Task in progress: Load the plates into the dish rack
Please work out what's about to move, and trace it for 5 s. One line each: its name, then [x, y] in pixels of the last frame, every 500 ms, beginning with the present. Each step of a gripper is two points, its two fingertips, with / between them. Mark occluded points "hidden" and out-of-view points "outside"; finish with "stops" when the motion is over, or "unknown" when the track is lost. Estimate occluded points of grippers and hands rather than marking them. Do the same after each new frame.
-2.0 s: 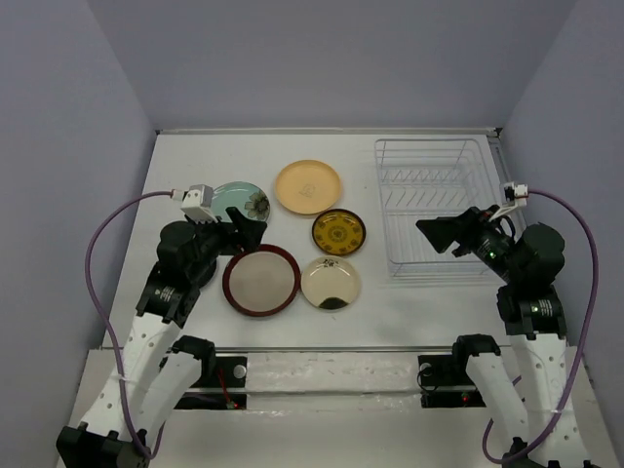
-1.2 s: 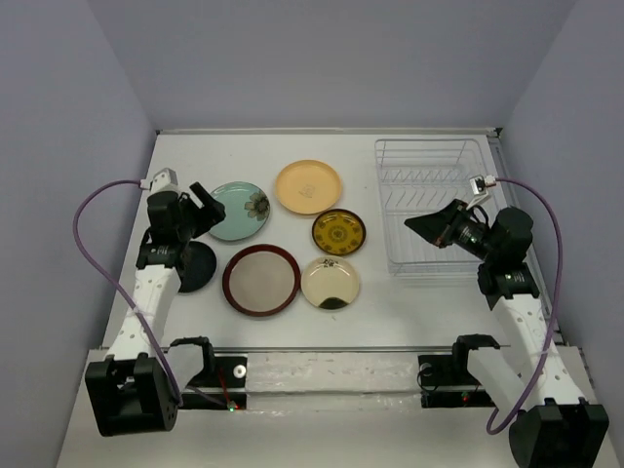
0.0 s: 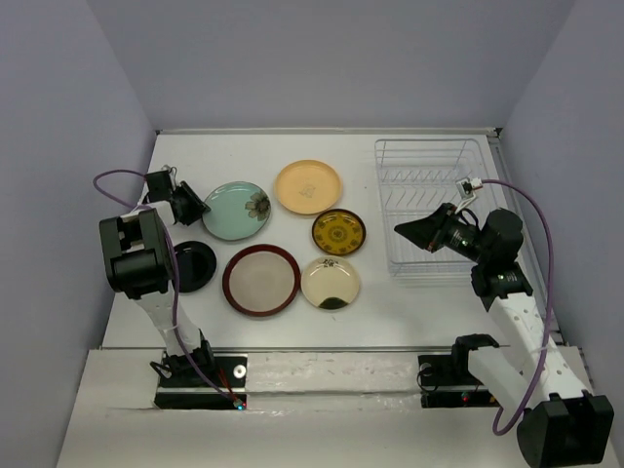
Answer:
green plate with flower: [236, 211] [241, 201] [229, 214] [234, 206] [276, 213] [294, 227] [362, 182] [480, 149] [484, 161] [476, 165] [474, 172]
robot's left gripper: [204, 213]/[210, 208] [211, 208]/[211, 208] [200, 215]/[200, 215] [197, 206]/[197, 206] [237, 208]/[237, 208] [256, 213]/[256, 213] [271, 228]/[286, 238] [276, 245]/[295, 261] stops
robot's right gripper: [394, 227]/[396, 226] [378, 234]/[380, 233] [339, 244]/[348, 242] [307, 236]/[321, 236] [299, 213]/[315, 209] [314, 218]/[317, 217] [381, 182]/[383, 182] [497, 150]/[500, 151] [507, 148]/[510, 148] [495, 153]/[498, 152] [479, 160]/[493, 159]

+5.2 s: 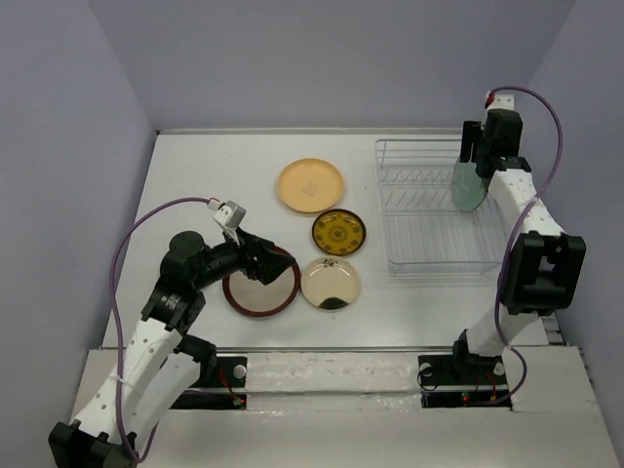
red-rimmed plate: [261, 280] [261, 280] [261, 280] [260, 281] [256, 285] [266, 258] [276, 233] [281, 226] [287, 228] [294, 232] [302, 238]
robot's left gripper: [274, 243]/[294, 257] [259, 236]/[283, 245] [232, 226]/[262, 231] [236, 229]/[265, 233] [237, 229]/[266, 234] [238, 231]/[266, 234] [230, 231]/[257, 230] [245, 236]/[259, 233] [257, 235]/[261, 234] [264, 236]/[266, 235] [270, 238]/[272, 238]
robot's right gripper: [475, 150]/[505, 151] [400, 146]/[406, 146] [296, 238]/[308, 233] [277, 263]/[289, 258] [282, 264]/[285, 263] [282, 250]/[282, 250] [310, 213]/[310, 213] [309, 214]/[310, 214] [309, 217]/[317, 218] [311, 223]/[318, 221] [312, 229]/[313, 228]

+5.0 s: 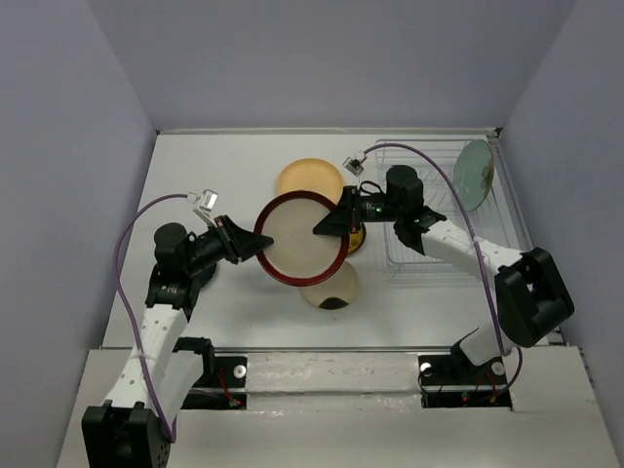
red-rimmed plate: [302, 238] [331, 211] [468, 134] [466, 151] [464, 168] [463, 176] stops
light orange plate: [310, 185] [310, 185] [310, 185] [310, 185] [310, 185] [310, 185] [310, 185] [310, 185] [310, 185] [304, 184] [296, 170]
robot's left gripper: [270, 238]/[272, 238] [256, 236]/[276, 240] [269, 246]/[289, 258] [272, 247]/[291, 261] [273, 248]/[292, 261] [267, 249]/[289, 257] [274, 260]/[295, 259] [284, 229]/[302, 221] [276, 206]/[291, 197] [279, 193]/[279, 193] [255, 155]/[255, 155]
robot's right gripper: [312, 229]/[313, 228] [345, 202]/[348, 202] [477, 133]/[483, 135] [488, 145]/[495, 145] [471, 165]/[478, 164] [459, 159]/[486, 163] [440, 151]/[464, 162] [377, 220]/[393, 223] [372, 232]/[387, 233] [361, 244]/[376, 244] [349, 225]/[366, 222]

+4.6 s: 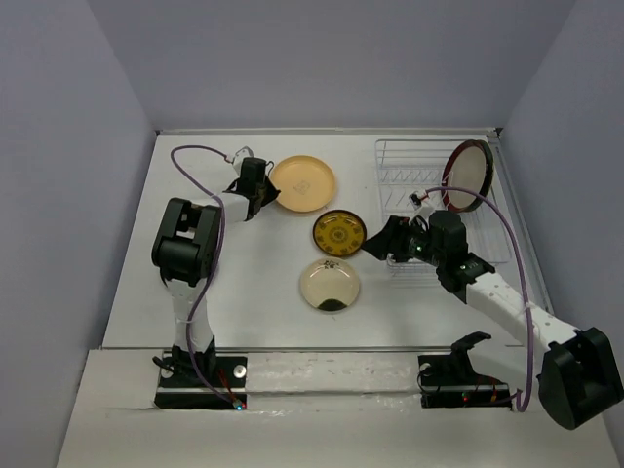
light orange plate: [302, 183] [295, 166] [306, 188] [321, 212] [396, 177] [448, 156] [448, 157] [442, 165] [438, 175] stops
robot's left gripper: [274, 190]/[274, 190] [255, 159]/[255, 159] [264, 200]/[264, 200] [282, 214]/[283, 214] [260, 216]/[286, 222] [254, 238]/[281, 250] [255, 239]/[280, 254] [255, 239]/[280, 254] [257, 239]/[283, 251] [264, 240]/[290, 244] [290, 243]/[315, 243]
robot's right gripper: [360, 245]/[375, 244] [347, 217]/[363, 213] [340, 206]/[354, 199] [341, 207]/[343, 206] [412, 168]/[416, 168] [473, 157]/[477, 158] [472, 148]/[476, 148] [459, 160]/[463, 160] [450, 172]/[455, 172] [436, 168]/[466, 176] [420, 195]/[441, 203]

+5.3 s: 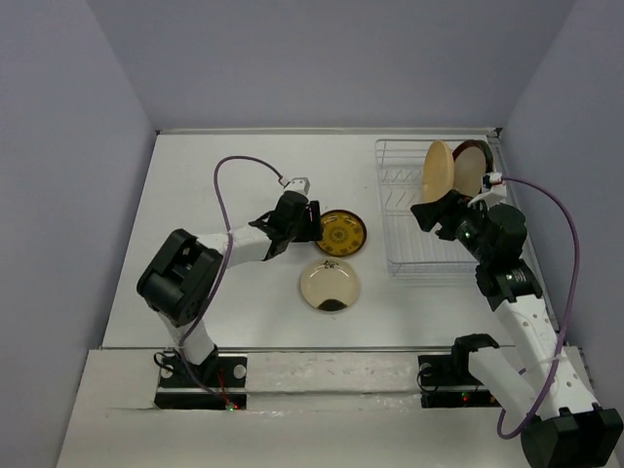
dark yellow patterned plate: [339, 233] [343, 230] [327, 212] [331, 217] [362, 182] [425, 161] [419, 173] [415, 183] stops
cream plate with dark patch: [330, 285] [330, 285] [330, 285] [330, 285] [330, 285] [330, 285] [330, 285] [330, 285] [330, 285] [335, 282] [336, 267]
robot's left gripper: [304, 229]/[323, 229] [319, 222]/[321, 222] [301, 197]/[301, 197] [299, 215]/[299, 215] [270, 218]/[295, 225] [257, 239]/[285, 249] [258, 240]/[286, 249] [267, 250]/[295, 256] [285, 292]/[308, 293] [312, 283]/[312, 283] [307, 259]/[307, 259]
robot's right gripper: [412, 206]/[431, 210] [402, 217]/[418, 219] [367, 231]/[383, 229] [343, 230]/[347, 229] [388, 176]/[389, 176] [449, 168]/[449, 168] [439, 177]/[439, 177] [422, 179]/[441, 180] [388, 184]/[407, 186] [363, 230]/[378, 230] [347, 249]/[365, 242]

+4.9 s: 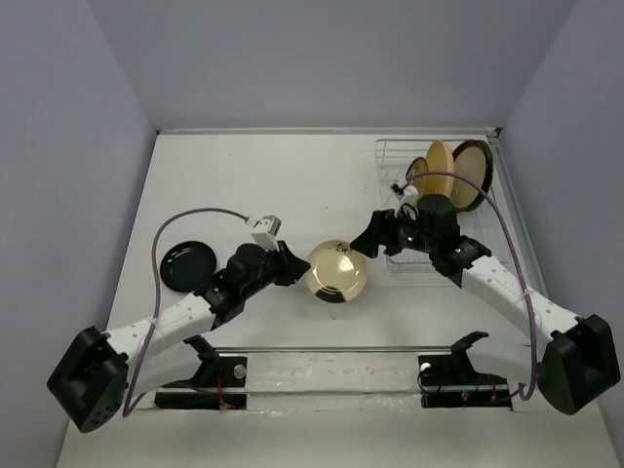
cream plate with dark patch: [335, 271] [336, 252] [355, 189] hidden hidden [407, 182] stops
small black plate: [188, 266] [188, 266] [188, 266] [188, 266] [188, 266] [188, 266] [188, 266] [188, 266] [199, 250] [217, 239] [251, 225]
robot's left gripper: [308, 263]/[308, 263] [300, 255]/[311, 256] [266, 233]/[296, 241] [263, 241]/[294, 251] [258, 239]/[289, 247] [235, 232]/[266, 229] [179, 265]/[198, 239] [174, 299]/[186, 269] [186, 273]/[187, 271] [198, 256]/[198, 256] [229, 238]/[229, 238]
robot's right gripper: [349, 245]/[367, 239] [346, 253]/[346, 253] [394, 163]/[395, 163] [434, 159]/[435, 159] [424, 168]/[425, 168] [393, 173]/[420, 174] [375, 204]/[399, 203] [375, 203]/[397, 202] [372, 205]/[394, 203] [350, 220]/[372, 215] [296, 233]/[314, 225]

